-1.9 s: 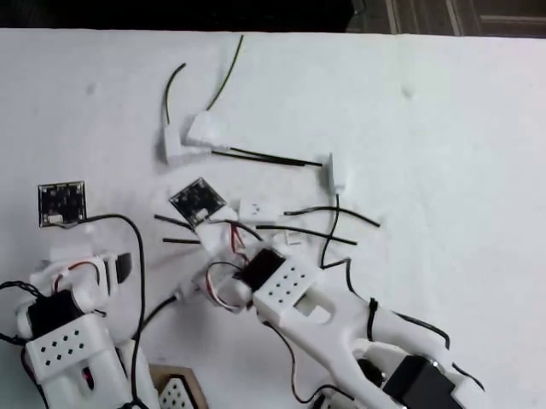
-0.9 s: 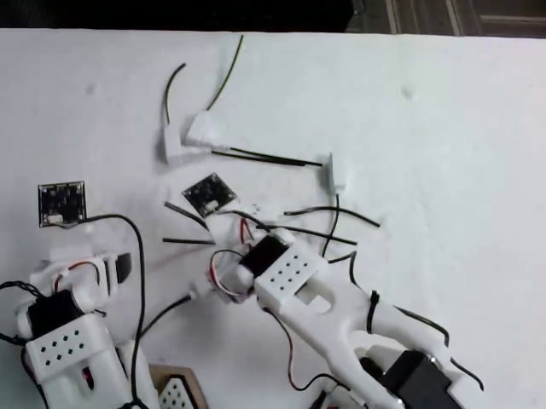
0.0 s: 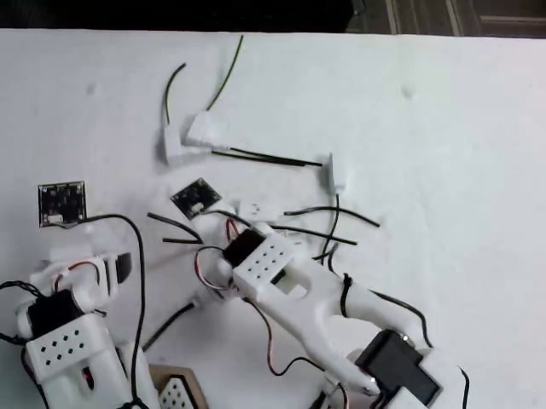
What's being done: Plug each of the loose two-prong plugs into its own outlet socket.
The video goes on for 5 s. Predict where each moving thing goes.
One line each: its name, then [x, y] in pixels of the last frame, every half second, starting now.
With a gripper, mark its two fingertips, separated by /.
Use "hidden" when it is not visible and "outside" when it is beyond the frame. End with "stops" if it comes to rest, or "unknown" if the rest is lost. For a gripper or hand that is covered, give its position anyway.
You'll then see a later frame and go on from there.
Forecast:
white outlet socket with wire: [215, 291] [215, 291] [215, 291] [215, 290] [214, 281] [200, 243] [187, 176] [200, 154] [220, 171] [225, 172] [225, 172]
white two-prong plug with wire: [223, 279] [223, 279] [223, 279] [222, 277] [222, 262] [203, 221] [189, 152] [210, 136] [242, 173] [250, 181] [250, 181]
left gripper: [128, 261]/[118, 254] [141, 261]/[130, 254] [175, 275]/[161, 262] [219, 296]/[198, 273] [221, 291]/[204, 268] [208, 256]/[193, 233] [199, 189]/[181, 166] [208, 152]/[181, 128] [206, 154]/[171, 127] [188, 177]/[161, 152] [172, 225]/[147, 208]
right gripper: [216, 287]/[229, 274] [222, 286]/[242, 269] [261, 276]/[283, 260] [298, 260]/[322, 251] [312, 254]/[337, 247] [322, 249]/[347, 243] [323, 248]/[348, 242] [323, 248]/[348, 242] [317, 253]/[342, 246] [303, 267]/[326, 256] [289, 282]/[311, 266]

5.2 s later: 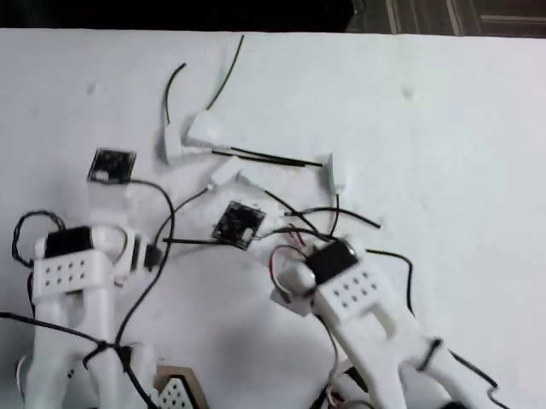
white two-prong plug with wire: [278, 241] [278, 241] [277, 240] [276, 239] [277, 233] [280, 214] [278, 217] [251, 237] [238, 248] [252, 244] [273, 232]
left gripper: [160, 256]/[134, 244] [163, 276]/[136, 264] [163, 277]/[136, 266] [163, 276]/[136, 264] [162, 271]/[135, 259] [158, 248]/[129, 237] [169, 218]/[126, 211] [209, 216]/[157, 206] [228, 237]/[185, 214] [228, 243]/[184, 220] [208, 231]/[162, 219]
right gripper: [282, 291]/[303, 272] [269, 266]/[289, 244] [270, 253]/[284, 234] [271, 247]/[281, 232] [273, 241]/[284, 228] [274, 224]/[289, 213] [269, 225]/[287, 214] [245, 248]/[262, 236] [233, 260]/[249, 247] [245, 253]/[261, 241] [267, 240]/[282, 228]

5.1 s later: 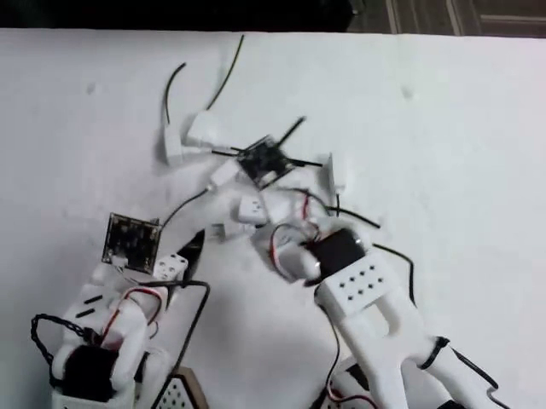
white two-prong plug with wire: [276, 231] [305, 221] [333, 210] hidden hidden hidden hidden hidden hidden hidden hidden
white outlet socket with wire: [260, 211] [260, 211] [260, 211] [260, 211] [259, 209] [254, 196] [237, 185] [215, 212] [207, 252] [202, 259] [197, 263]
left gripper: [205, 229]/[159, 219] [216, 214]/[174, 194] [227, 199]/[190, 170] [252, 216]/[224, 186] [264, 219]/[247, 193] [259, 209]/[248, 184] [239, 205]/[229, 177] [211, 235]/[200, 208] [201, 277]/[189, 253] [206, 289]/[193, 265] [209, 295]/[194, 270]
right gripper: [270, 238]/[285, 227] [297, 226]/[313, 218] [324, 215]/[341, 209] [338, 212]/[355, 208] [346, 210]/[363, 207] stops

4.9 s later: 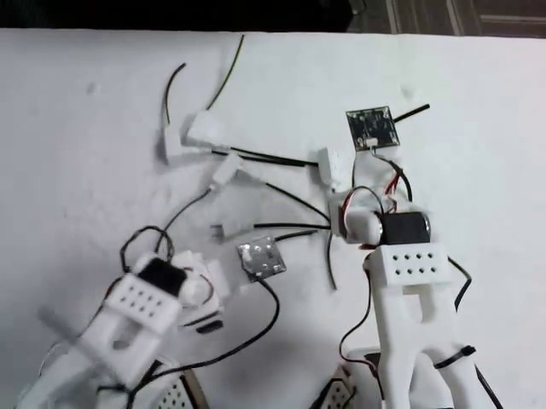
white two-prong plug with wire: hidden hidden hidden hidden hidden hidden hidden [276, 246] [241, 269] [240, 261] [238, 255]
white outlet socket with wire: [198, 264] [193, 257] [188, 249] [188, 247] [206, 245] [233, 247] [238, 252] [241, 256] stops
left gripper: [210, 298]/[196, 274] [204, 280]/[185, 253] [199, 262]/[174, 233] [193, 259]/[175, 232] [210, 260]/[198, 236] [231, 259]/[213, 236] [206, 261]/[183, 240] [180, 266]/[154, 247] [151, 281]/[128, 263] stops
right gripper: [346, 210]/[363, 207] [346, 210]/[363, 207] [346, 210]/[363, 207] [346, 210]/[363, 207] [346, 210]/[363, 207] [334, 217]/[350, 212] [301, 234]/[317, 225] [269, 252]/[284, 241] [236, 276]/[250, 263] [228, 261]/[246, 252] [222, 250]/[242, 244]

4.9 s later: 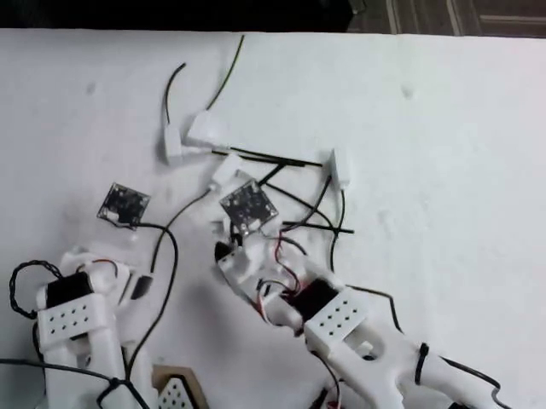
white two-prong plug with wire: [238, 255] [238, 258] [239, 261] [236, 261] [237, 262] [240, 260] [240, 260] [240, 260] hidden hidden [185, 193]
white outlet socket with wire: [241, 256] [241, 256] [241, 256] [241, 256] [244, 258] [244, 258] [244, 258] [244, 258] [240, 254] [219, 227] [192, 195]
left gripper: [151, 281]/[128, 263] [151, 281]/[128, 263] [151, 281]/[128, 263] [151, 281]/[128, 263] [151, 281]/[128, 263] [170, 279]/[146, 261] [232, 280]/[203, 254] [256, 278]/[227, 249] [252, 266]/[229, 241] [230, 239]/[212, 217] [207, 203]/[184, 183]
right gripper: [222, 250]/[242, 243] [222, 253]/[242, 246] [224, 256]/[243, 249] [221, 260]/[241, 251] [226, 262]/[250, 248] [257, 242]/[284, 225] [326, 205]/[352, 200] [334, 202]/[360, 198] stops

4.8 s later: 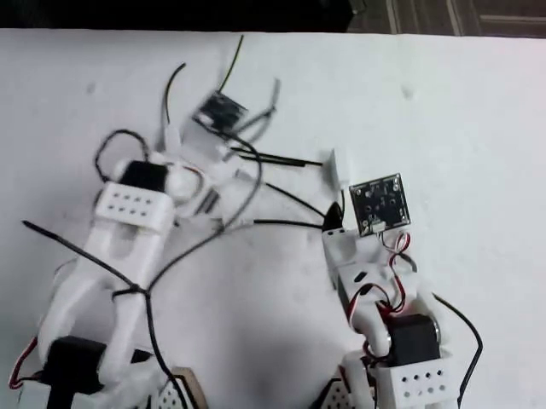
white two-prong plug with wire: [191, 193] [177, 194] hidden hidden [176, 195] [176, 195] hidden hidden [176, 195] stops
white outlet socket with wire: [197, 195] [185, 195] hidden hidden [183, 196] [183, 196] hidden hidden [183, 196] stops
white two-prong plug with wire: [234, 224] [234, 224] [234, 224] [234, 224] [252, 229] [254, 234] [250, 235] [250, 235] [250, 235] [250, 235] [251, 244]
left gripper: [208, 207]/[189, 185] [206, 197]/[177, 179] [235, 227]/[198, 191] [243, 240]/[229, 200] [251, 248]/[248, 215] [275, 248]/[260, 223] [242, 225]/[225, 204] [174, 206]/[160, 191] [134, 220]/[118, 210] [130, 251]/[115, 242] [133, 254]/[117, 246]
right gripper: [334, 202]/[360, 198] [334, 202]/[360, 198] [349, 197]/[375, 195] [358, 197]/[385, 196] [375, 192]/[401, 193] [393, 188]/[418, 191] [373, 193]/[399, 194] [315, 204]/[340, 200] [265, 213]/[290, 206] [247, 224]/[270, 215] [241, 241]/[263, 229]

